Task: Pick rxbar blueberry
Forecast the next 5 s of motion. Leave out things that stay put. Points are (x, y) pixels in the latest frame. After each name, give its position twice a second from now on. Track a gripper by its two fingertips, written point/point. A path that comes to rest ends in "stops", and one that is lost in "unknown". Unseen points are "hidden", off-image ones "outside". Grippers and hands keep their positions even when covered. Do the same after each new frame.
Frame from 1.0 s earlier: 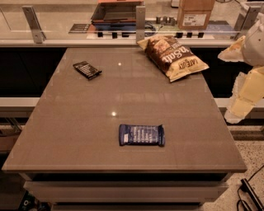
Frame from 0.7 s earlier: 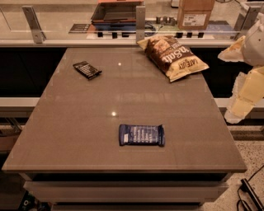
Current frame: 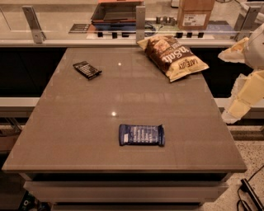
robot gripper: (219, 56)/(226, 120) (216, 63)/(218, 128) (210, 73)/(207, 141) (197, 83)/(192, 147) (183, 93)/(177, 153) (172, 100)/(165, 157) (165, 101)/(158, 157) (158, 104)/(153, 157) (151, 109)/(149, 156) (147, 115)/(146, 150) (145, 121)/(144, 146)

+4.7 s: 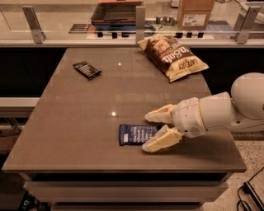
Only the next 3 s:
blue RXBAR blueberry bar: (142, 135) (142, 137) (143, 133) (146, 125) (149, 111) (152, 102) (155, 93)
robot gripper: (146, 117)/(144, 148) (145, 123)/(144, 145) (146, 121)/(145, 140) (148, 113)/(147, 131) (152, 101)/(150, 118) (155, 91)/(153, 109) (158, 82)/(156, 101)

